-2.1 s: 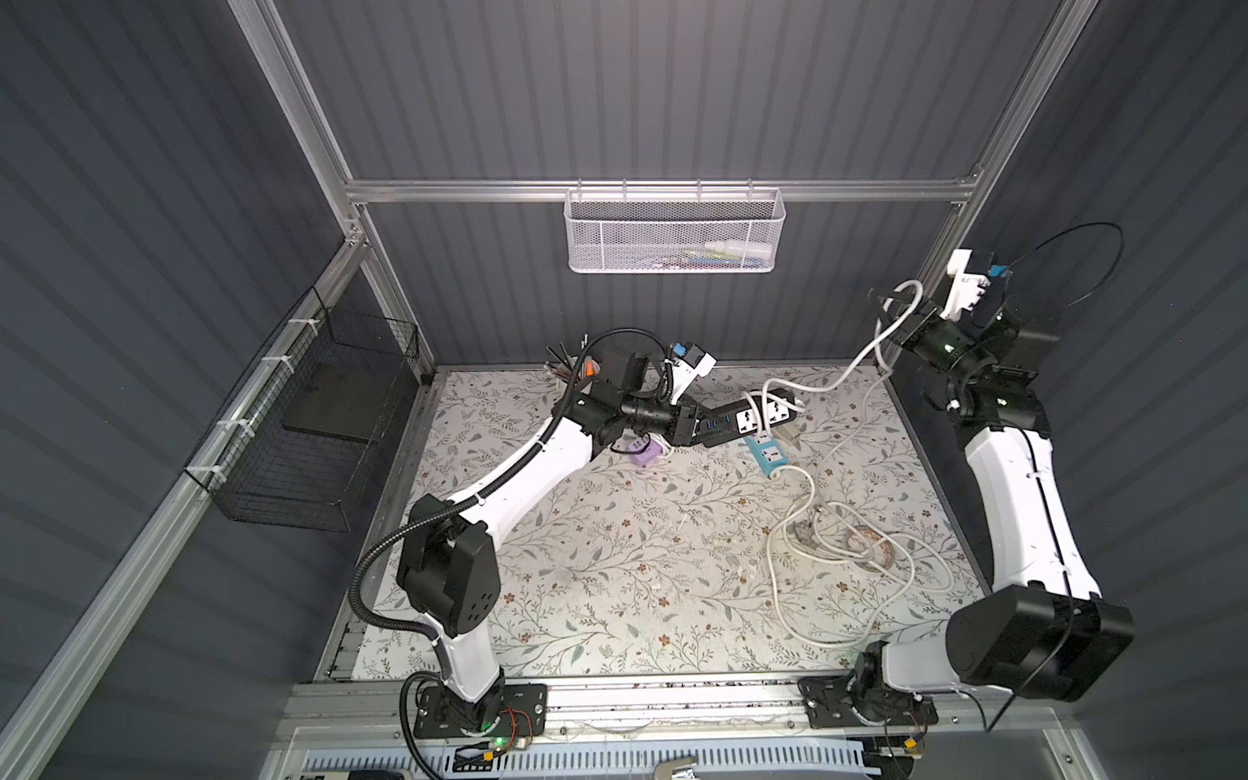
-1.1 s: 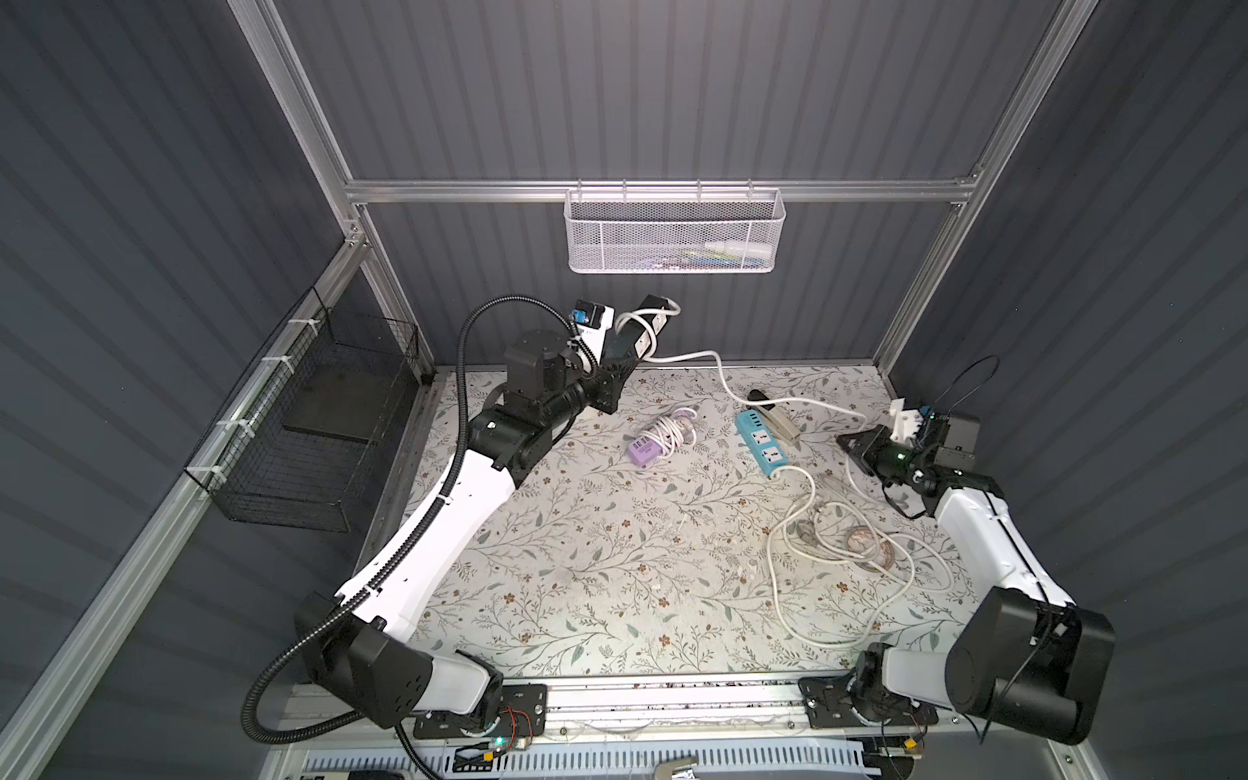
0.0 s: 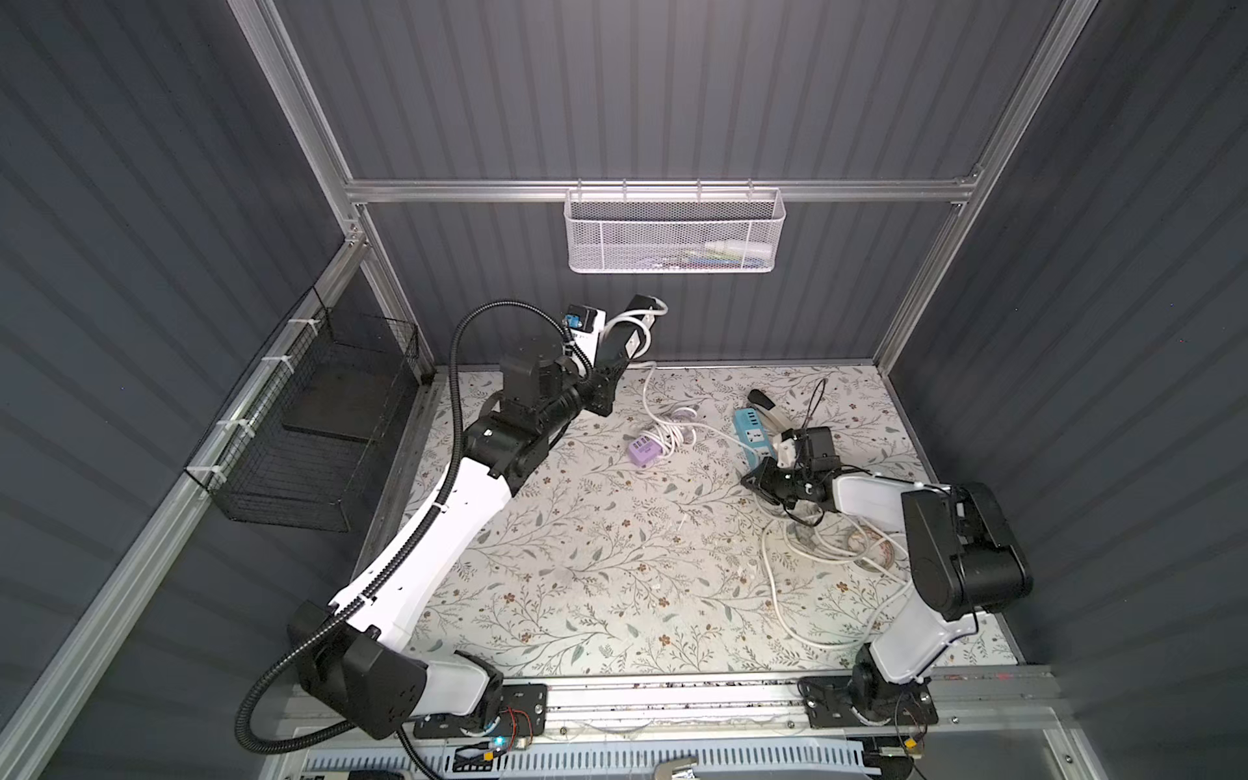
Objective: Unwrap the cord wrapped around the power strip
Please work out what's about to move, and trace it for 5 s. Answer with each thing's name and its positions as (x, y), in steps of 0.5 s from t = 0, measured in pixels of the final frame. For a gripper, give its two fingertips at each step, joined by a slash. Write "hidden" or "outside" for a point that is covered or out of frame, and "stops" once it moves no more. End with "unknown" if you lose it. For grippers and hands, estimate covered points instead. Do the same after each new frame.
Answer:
black power strip: (624, 341) (630, 345) (655, 349) (667, 353) (676, 356) (686, 358) (697, 364) (710, 378) (703, 372) (696, 358) (731, 381)
white cord of black power strip: (675, 417) (683, 425) (683, 421) (683, 417) (695, 408) (712, 399) (734, 385) (765, 359) (792, 363) (782, 393) (773, 395)
robot's left gripper: (606, 355)/(621, 360) (614, 358)/(628, 364) (639, 360)/(651, 366) (650, 363)/(661, 369) (659, 365)/(670, 370) (659, 363)/(670, 368) (683, 373)/(692, 378) (696, 380)/(704, 385) (687, 387)/(696, 391) (669, 368)/(679, 372) (711, 384)/(718, 390)
robot's right gripper: (743, 480)/(748, 484) (748, 445)/(776, 455) (715, 384)/(737, 382) (670, 381)/(695, 363) (662, 363)/(670, 358) (685, 357)/(685, 357) (733, 301)/(734, 300) (776, 277)/(777, 277) (817, 289)/(817, 289) (815, 384)/(816, 384) (768, 387)/(768, 388)

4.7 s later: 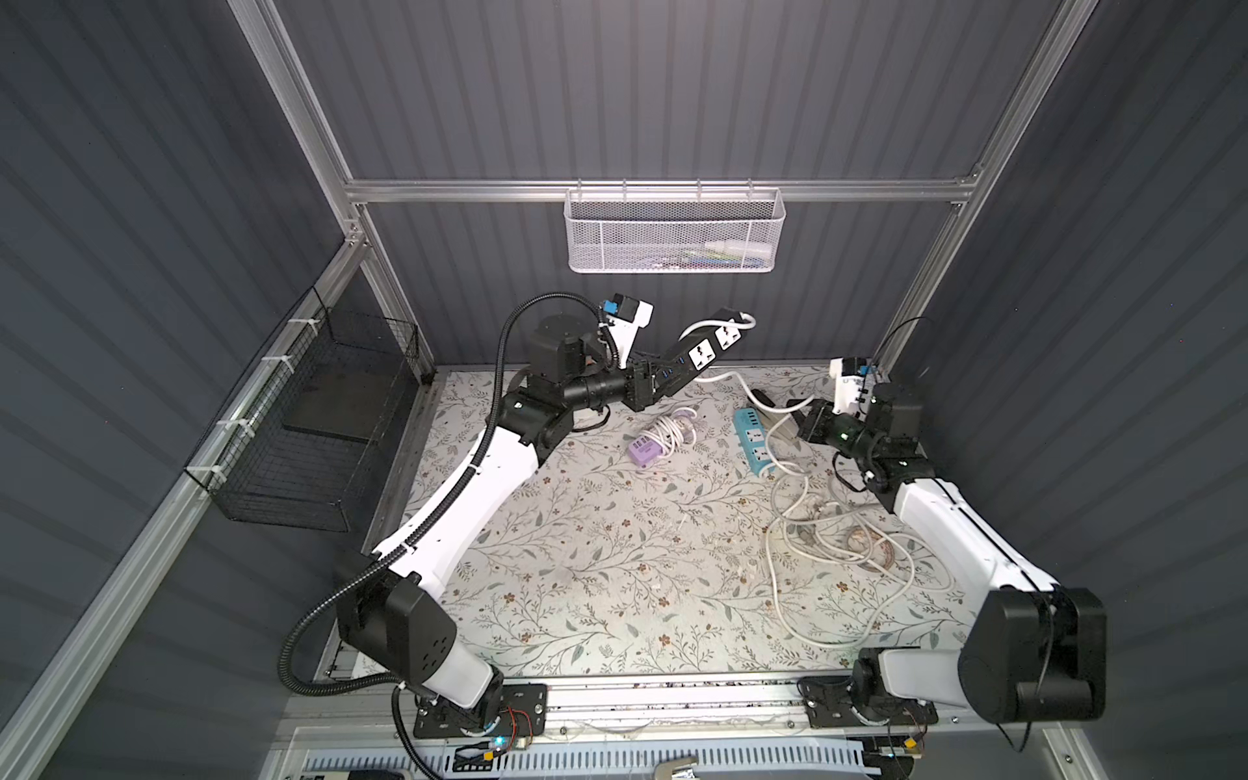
black power strip: (698, 353) (761, 406) (750, 422) (695, 379) (648, 346) (632, 347) (644, 355) (661, 364) (673, 371) (679, 375) (693, 384)
white cord of black power strip: (766, 409) (778, 382) (827, 362) (830, 372) (821, 390) (797, 419) (801, 426) (809, 430) (810, 440) (793, 468) (786, 491)
robot's left gripper: (678, 365)/(687, 370) (734, 408)/(740, 414) (728, 430)/(736, 434) (655, 373)/(667, 377) (627, 355)/(640, 360) (612, 355)/(627, 359) (606, 362)/(620, 366) (621, 365)/(633, 368) (657, 382)/(669, 386) (661, 381)/(674, 386) (675, 384)/(687, 390)
robot's right gripper: (790, 404)/(791, 404) (772, 338)/(772, 338) (874, 280)/(875, 280) (909, 373)/(909, 374) (868, 449)/(869, 449) (843, 478)/(844, 479) (842, 490)/(843, 490) (832, 490)/(844, 500) (841, 464)/(871, 487) (820, 438)/(863, 454) (751, 420)/(795, 394)

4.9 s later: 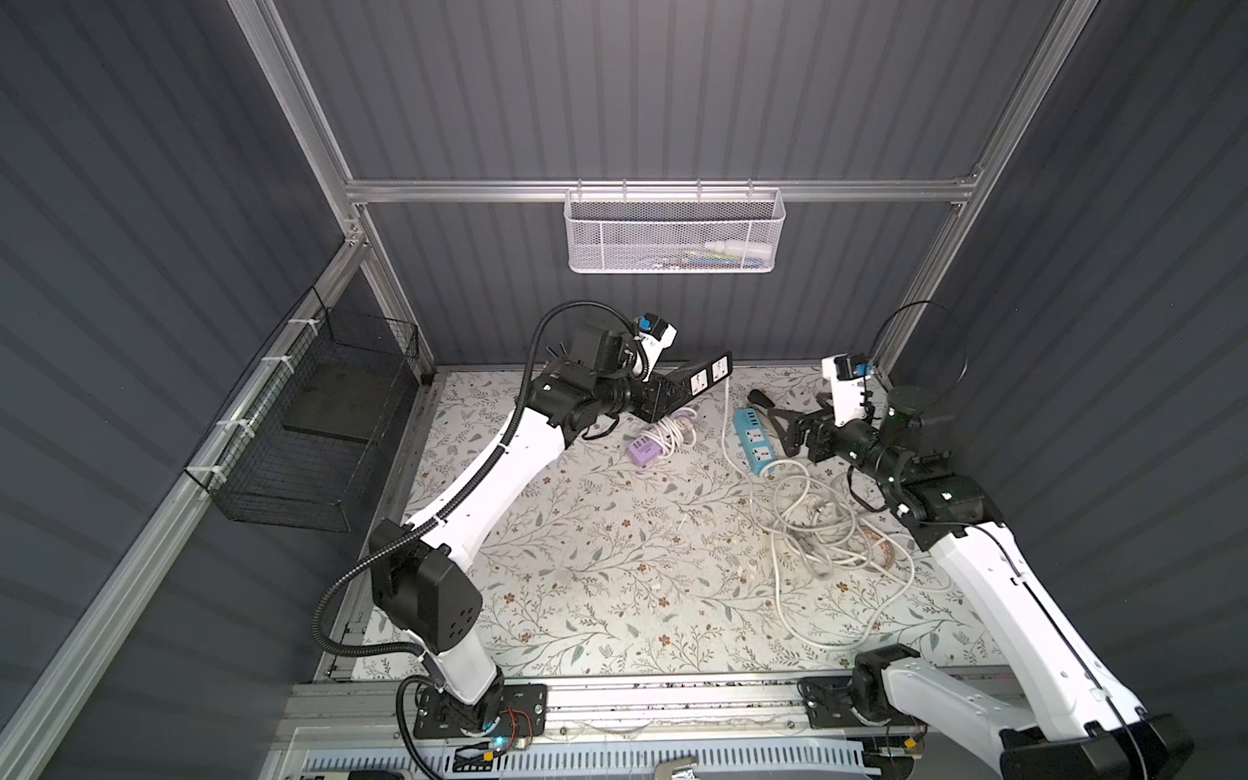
black power strip: (692, 382) (695, 389) (701, 390) (710, 392) (714, 396) (716, 396) (727, 392) (760, 381) (837, 362) (859, 398) (854, 423)
white cord of black power strip: (786, 489) (786, 494) (786, 498) (790, 501) (790, 501) (788, 503) (788, 502) (791, 500) (810, 495) (818, 503) (822, 513)
robot's left gripper: (672, 386)/(684, 392) (676, 392)/(687, 398) (678, 395)/(689, 401) (683, 401)/(693, 406) (685, 402)/(695, 407) (682, 397)/(691, 402) (679, 391)/(689, 395) (625, 350)/(663, 362) (597, 348)/(642, 361) stops
robot's right gripper: (770, 412)/(815, 397) (737, 421)/(777, 378) (719, 426)/(748, 376) (709, 417)/(734, 366) (705, 416)/(726, 369) (709, 414)/(719, 384) (708, 412)/(719, 384) (718, 412)/(733, 390) (829, 371)/(855, 369) (849, 415)/(873, 420) (841, 434)/(863, 439)

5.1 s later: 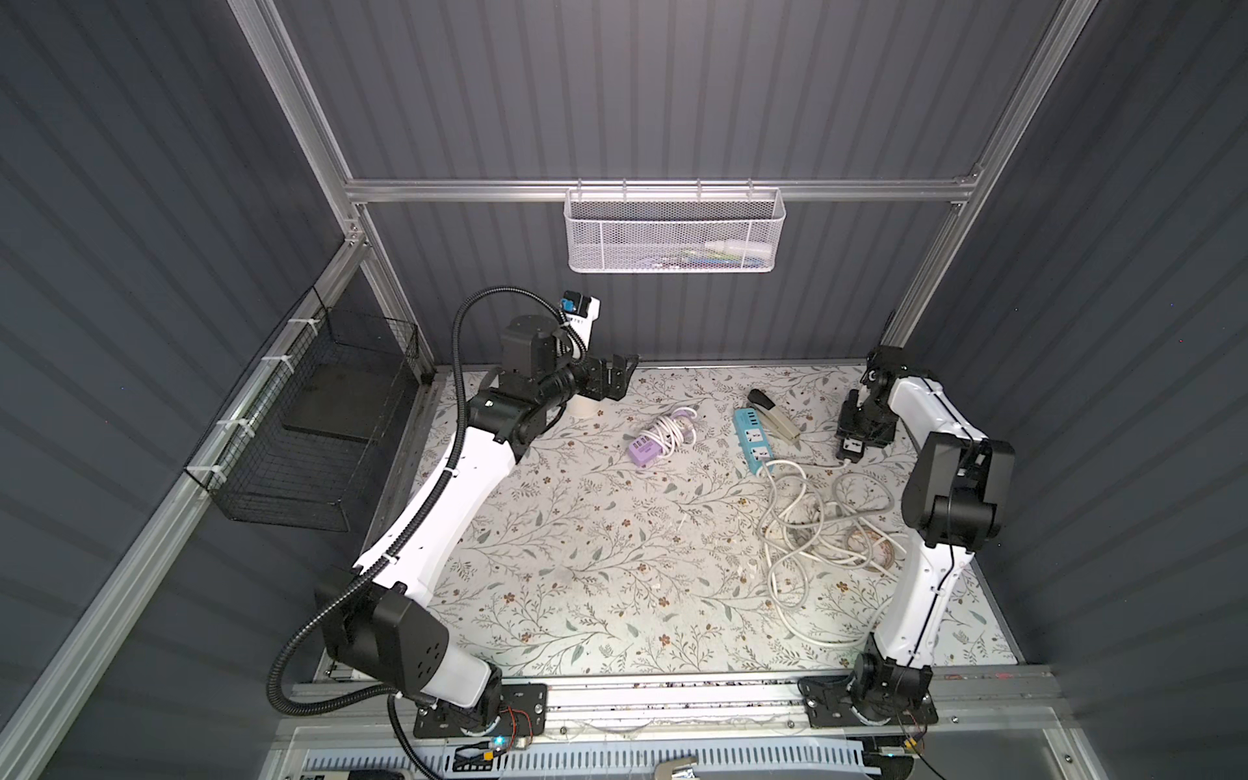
robot's left gripper: (590, 347)/(636, 360) (590, 347)/(636, 360) (590, 347)/(636, 360) (591, 350)/(637, 362) (592, 368)/(637, 373) (607, 443)/(642, 434) (620, 470)/(643, 451) (628, 459)/(645, 441) (634, 452)/(647, 437) (641, 452)/(651, 440) (646, 451)/(655, 441)
robot's right gripper: (841, 436)/(862, 442) (836, 444)/(857, 450) (835, 444)/(856, 450) (827, 444)/(863, 455) (819, 395)/(866, 404) (771, 413)/(817, 414) (762, 422)/(807, 419) stops

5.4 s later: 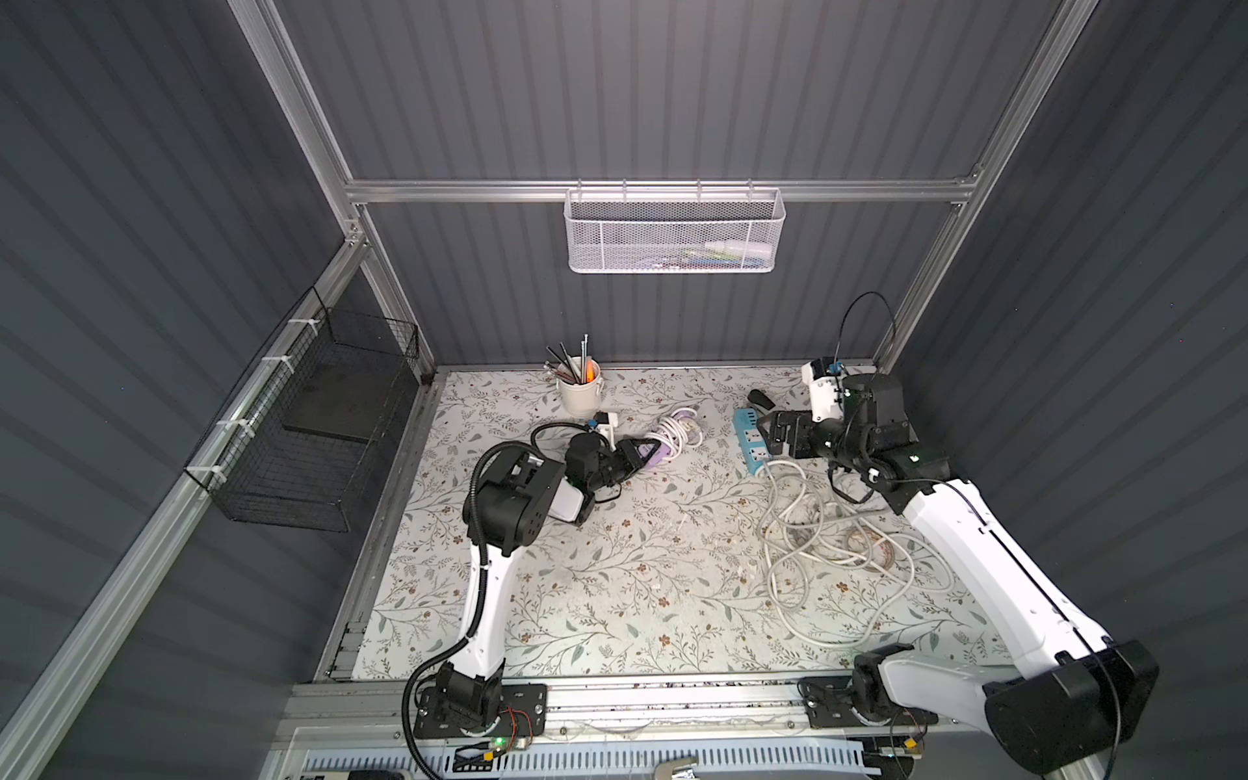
purple power strip with white cord: (669, 439) (671, 441) (683, 371) (688, 372) (692, 369) (698, 372) (696, 372) (689, 374) (697, 372) stops
robot's left gripper: (655, 449)/(659, 444) (654, 445)/(660, 440) (662, 366)/(671, 364) (661, 373)/(670, 375) (665, 371)/(674, 374) (669, 373)/(678, 377) (669, 374)/(678, 377) (663, 378)/(672, 381) (674, 372)/(683, 376) stops
robot's right gripper: (759, 423)/(805, 420) (759, 422)/(804, 419) (746, 417)/(785, 409) (729, 419)/(763, 404) (726, 398)/(754, 385) (722, 386)/(736, 380) (723, 381)/(728, 378) (713, 385)/(718, 383) (736, 379)/(741, 377) (716, 385)/(722, 383) (736, 381)/(741, 380)

